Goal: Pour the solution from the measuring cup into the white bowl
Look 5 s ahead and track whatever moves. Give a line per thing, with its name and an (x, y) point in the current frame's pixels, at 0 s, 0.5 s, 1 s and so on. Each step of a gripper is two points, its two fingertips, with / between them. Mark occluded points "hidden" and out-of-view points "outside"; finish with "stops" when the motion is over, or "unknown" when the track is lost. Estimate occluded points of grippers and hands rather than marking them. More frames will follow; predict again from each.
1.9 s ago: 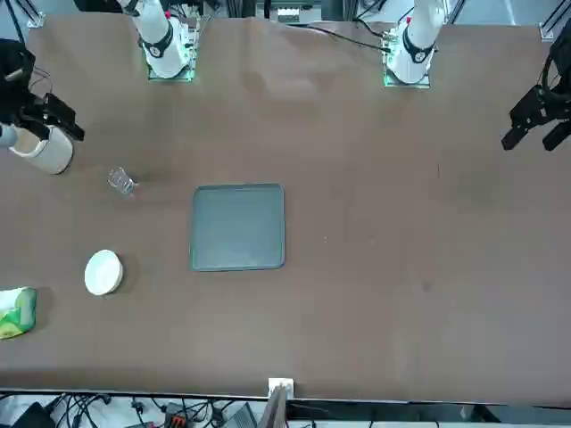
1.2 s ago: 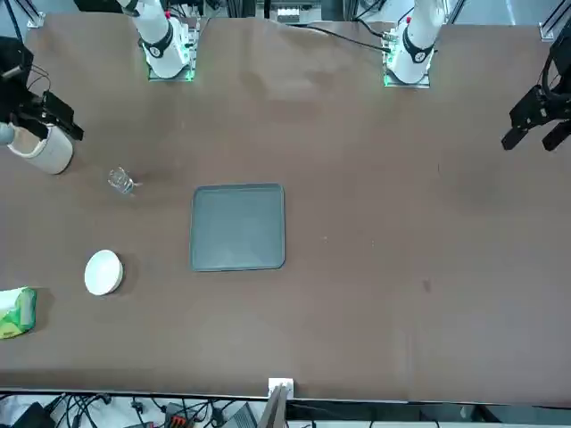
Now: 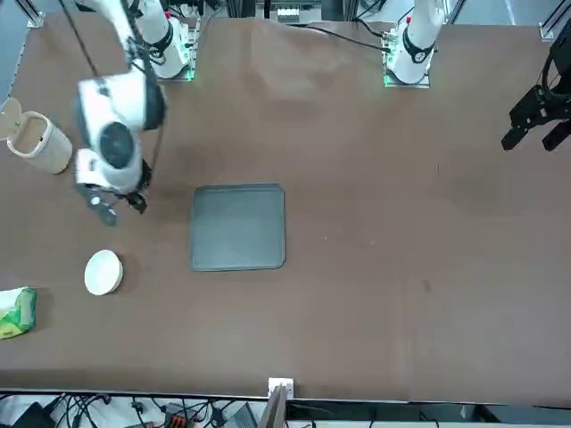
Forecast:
clear measuring cup: hidden (122, 181) (122, 181) (122, 181) (122, 181) (122, 181) (122, 183) (120, 186) (119, 189) (115, 210) (113, 229)
left gripper: (143, 211)/(116, 196) (138, 201)/(120, 182) (132, 196)/(125, 174) (125, 196)/(128, 174) (122, 195)/(130, 175) (122, 195)/(130, 175) (121, 196)/(129, 177) (121, 199)/(127, 179) (120, 202)/(125, 181) (118, 222)/(120, 201) (119, 241)/(116, 219)

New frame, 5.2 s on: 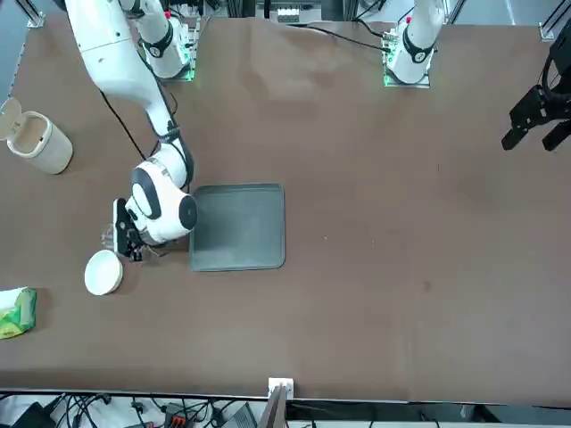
clear measuring cup: (114, 238) hidden hidden hidden hidden (116, 253) (114, 254) (112, 256) (108, 259) (102, 265) (97, 267)
left gripper: (120, 250)/(114, 228) (121, 257)/(111, 236) (121, 264)/(107, 244) (121, 264)/(107, 244) (120, 265)/(110, 243) (120, 266)/(114, 243) (118, 268)/(114, 242) (115, 270)/(112, 243) (112, 272)/(110, 245) (103, 277)/(103, 250) (99, 281)/(103, 253)

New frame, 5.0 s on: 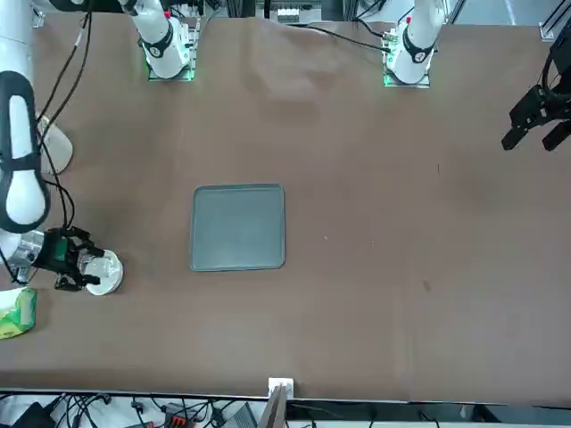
clear measuring cup: (97, 267) (88, 270) (88, 269) (88, 268) (94, 251) (96, 242) hidden hidden (121, 178) stops
left gripper: (99, 281)/(103, 253) (89, 286)/(97, 258) (89, 285)/(99, 258) (91, 284)/(101, 257) (96, 265)/(101, 237) (106, 234)/(105, 208) (121, 191)/(112, 169) (123, 184)/(121, 163) (122, 191)/(126, 169) (126, 197)/(128, 173) (140, 202)/(128, 178)

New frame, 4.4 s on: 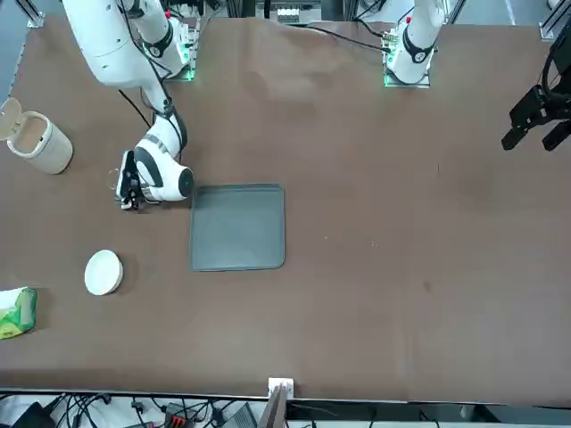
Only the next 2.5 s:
left gripper: (123, 195)/(128, 172) (137, 200)/(128, 177) (150, 206)/(128, 182) (139, 216)/(112, 194) (112, 195)/(80, 181) (96, 164)/(62, 159)

